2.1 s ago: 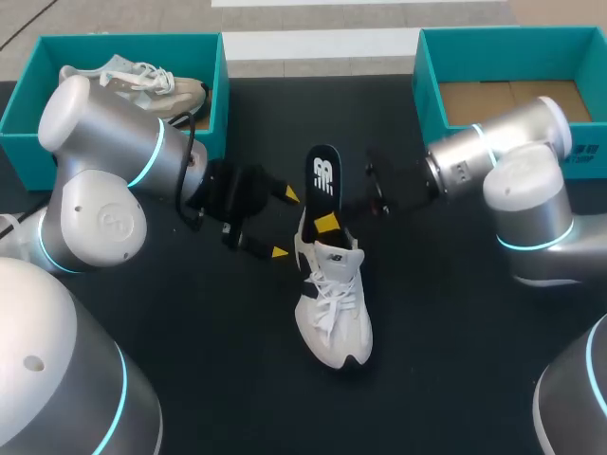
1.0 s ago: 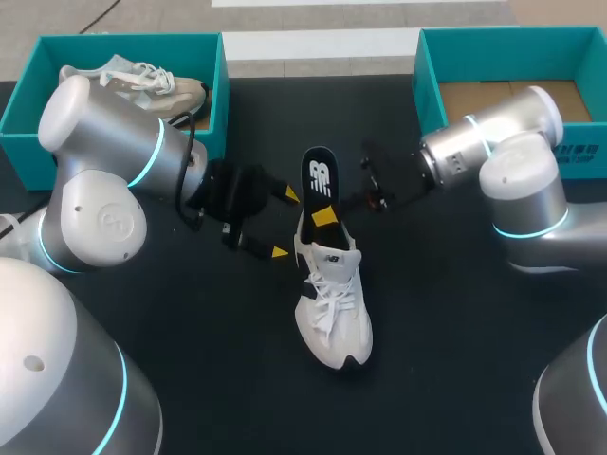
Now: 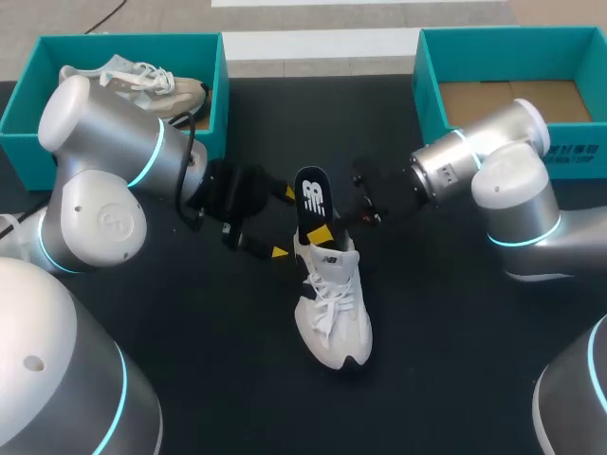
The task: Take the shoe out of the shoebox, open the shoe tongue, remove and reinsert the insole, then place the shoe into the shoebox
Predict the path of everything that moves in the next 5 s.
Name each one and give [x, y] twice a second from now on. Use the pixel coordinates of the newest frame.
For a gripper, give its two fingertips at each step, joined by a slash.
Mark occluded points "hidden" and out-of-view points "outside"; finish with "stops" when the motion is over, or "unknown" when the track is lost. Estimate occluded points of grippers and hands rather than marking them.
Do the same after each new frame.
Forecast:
black insole with white logo: [322, 244] [322, 249] [324, 247] [326, 247] [327, 247] [326, 257] [325, 269] [327, 270] [329, 270] [329, 273] [329, 277]
robot's right gripper: [310, 245]/[310, 244] [310, 251]/[310, 251] [310, 249]/[310, 249] [312, 244]/[312, 243] [316, 230]/[317, 228] [316, 235]/[316, 235] [314, 256]/[314, 256] [311, 250]/[311, 250] [316, 242]/[317, 241] [318, 231]/[319, 231] [318, 249]/[318, 249]

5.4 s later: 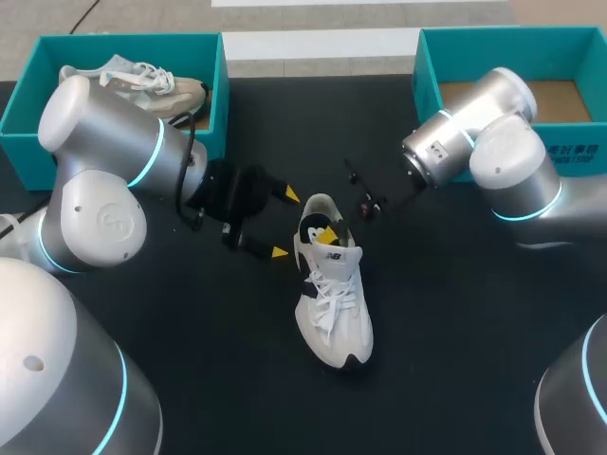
robot's left gripper: [293, 209]/[284, 255] [293, 209]/[284, 255] [293, 209]/[284, 255] [293, 209]/[284, 255] [294, 209]/[284, 255] [267, 174]/[253, 219] [229, 140]/[216, 187] [222, 135]/[209, 183] stops
robot's right gripper: [317, 249]/[317, 249] [317, 231]/[318, 229] [319, 211]/[321, 209] [350, 193]/[353, 192] [361, 201]/[361, 201] [360, 197]/[360, 197] [340, 227]/[340, 227] [332, 224]/[332, 224] [335, 232]/[335, 232] [331, 252]/[331, 252] [331, 267]/[331, 267]

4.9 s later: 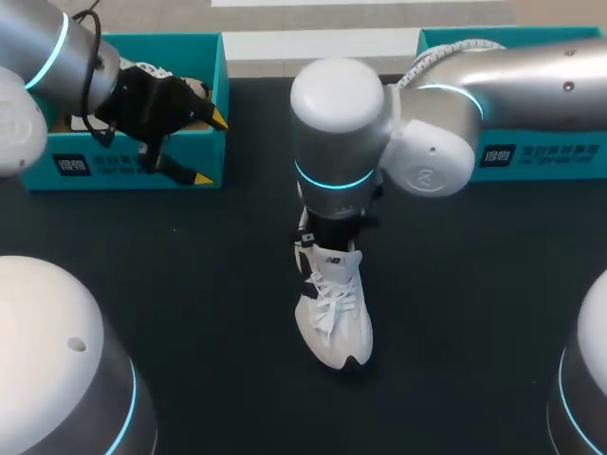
robot's right gripper: [332, 263]/[332, 263] [329, 264]/[329, 264] [333, 248]/[333, 248] [321, 243]/[321, 243] [324, 243]/[324, 243] [328, 257]/[328, 257] [329, 267]/[329, 267] [326, 261]/[326, 261] [325, 261]/[325, 261] [325, 275]/[331, 274] [312, 275]/[356, 269]

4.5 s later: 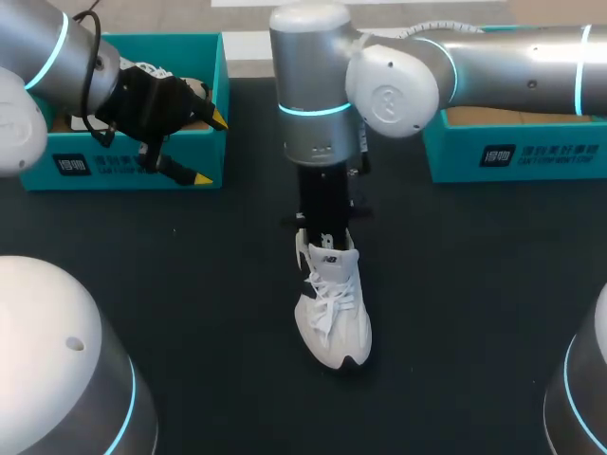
robot's right gripper: [325, 275]/[331, 274] [312, 275]/[356, 269] [307, 276]/[357, 270] [308, 278]/[361, 273] [314, 279]/[357, 273] [328, 268]/[349, 265] [325, 258]/[335, 257] [323, 254]/[342, 250] [320, 238]/[343, 229] [305, 252]/[339, 214] [321, 228]/[337, 181]

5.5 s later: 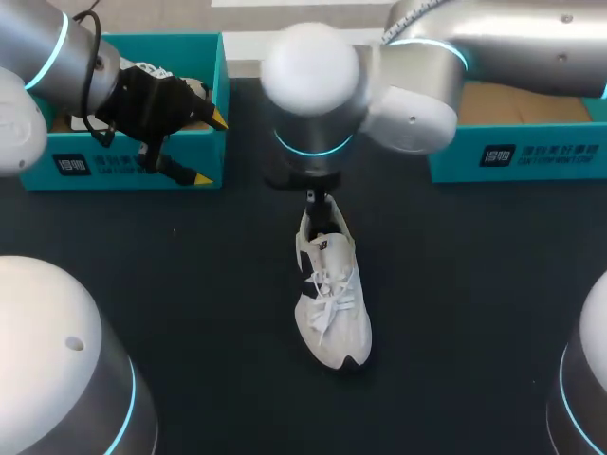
white sneaker: [333, 287] [333, 287] [333, 287] [338, 278] [359, 242] [379, 206] [410, 173] [454, 144] [499, 116] [536, 96] [568, 83]
robot's right gripper: [321, 221]/[322, 175] [325, 229]/[322, 188] [324, 221]/[323, 208] [326, 206]/[326, 201] [344, 155]/[343, 149] [345, 144]/[345, 139] [389, 91]/[388, 85] [422, 69]/[421, 64] [452, 56]/[451, 51] [514, 26]/[512, 21] [517, 24]/[516, 19]

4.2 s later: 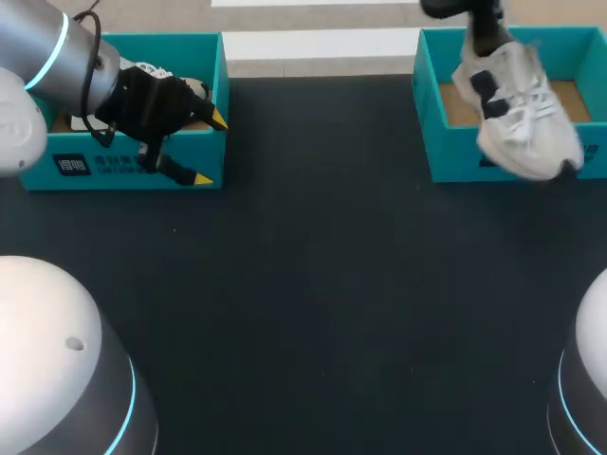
white sneaker: [517, 104] [549, 91] [580, 78] [605, 74] [605, 80] [598, 94] [573, 72] [553, 48] [548, 35] [548, 37] [537, 64]
robot's right gripper: [482, 40]/[481, 35] [513, 26]/[512, 21] [549, 18]/[548, 13] outside outside outside outside outside outside outside outside

